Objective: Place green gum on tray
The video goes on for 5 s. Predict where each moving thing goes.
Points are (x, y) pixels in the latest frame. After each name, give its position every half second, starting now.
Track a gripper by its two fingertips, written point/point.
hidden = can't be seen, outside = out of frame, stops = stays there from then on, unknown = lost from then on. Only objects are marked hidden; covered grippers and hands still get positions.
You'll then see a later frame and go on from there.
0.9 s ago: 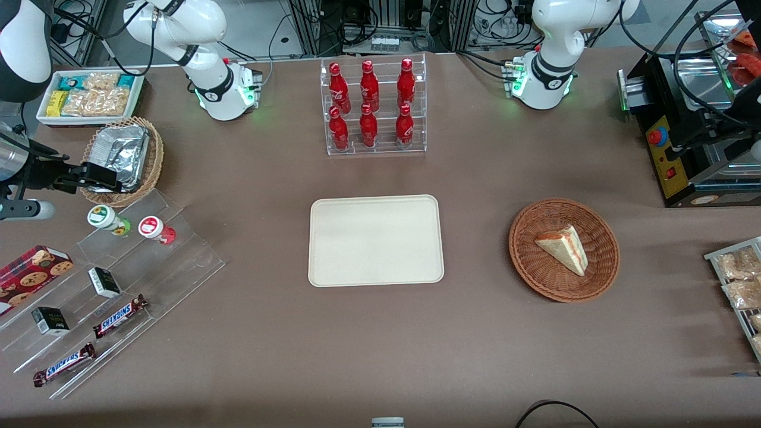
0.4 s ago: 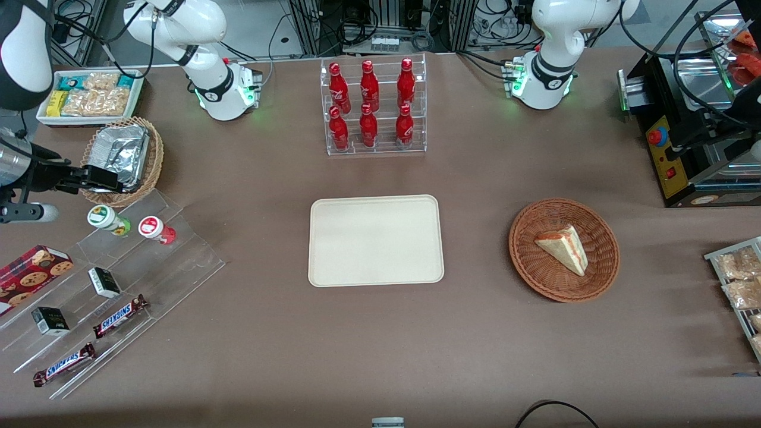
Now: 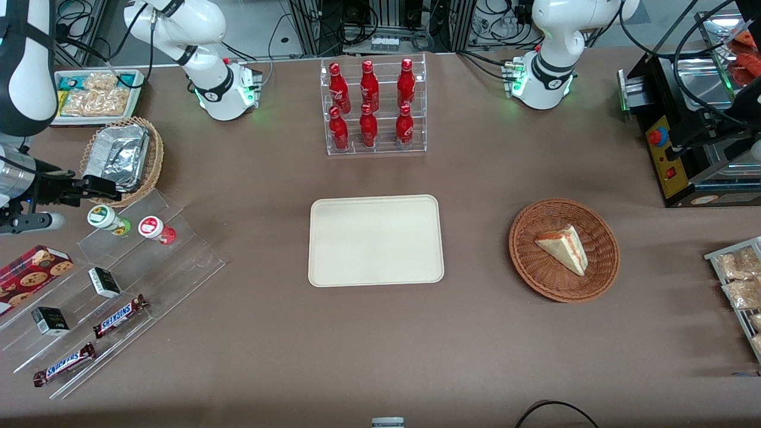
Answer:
green gum container: (108, 220) (108, 220) (108, 220) (108, 220) (108, 220) (108, 220) (108, 220) (108, 220) (106, 218) (103, 209) (149, 200)
gripper: (80, 202)/(119, 198) (66, 222)/(102, 206) (72, 226)/(108, 208) (76, 226)/(111, 207) (77, 228)/(112, 209) (80, 229)/(115, 211) (84, 230)/(117, 212) (94, 228)/(115, 217) (90, 226)/(111, 215) (84, 219)/(106, 206) (131, 209)/(154, 197)

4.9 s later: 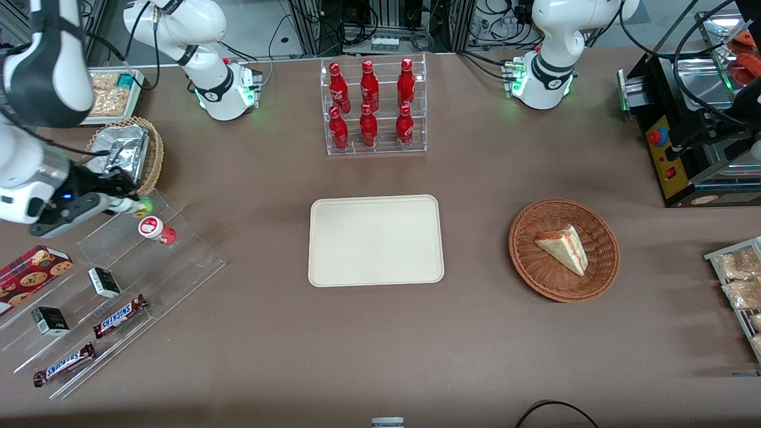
green gum container: (131, 202) (206, 194) hidden hidden hidden hidden hidden hidden hidden (377, 221) (377, 221)
gripper: (116, 211)/(138, 198) (188, 198)/(212, 189) (273, 203)/(296, 199) (339, 218)/(360, 216) (362, 224)/(382, 223) (367, 223)/(386, 222) (368, 224)/(387, 222) (362, 226)/(392, 223) (353, 217)/(386, 215) (307, 191)/(345, 190) (210, 179)/(252, 176)

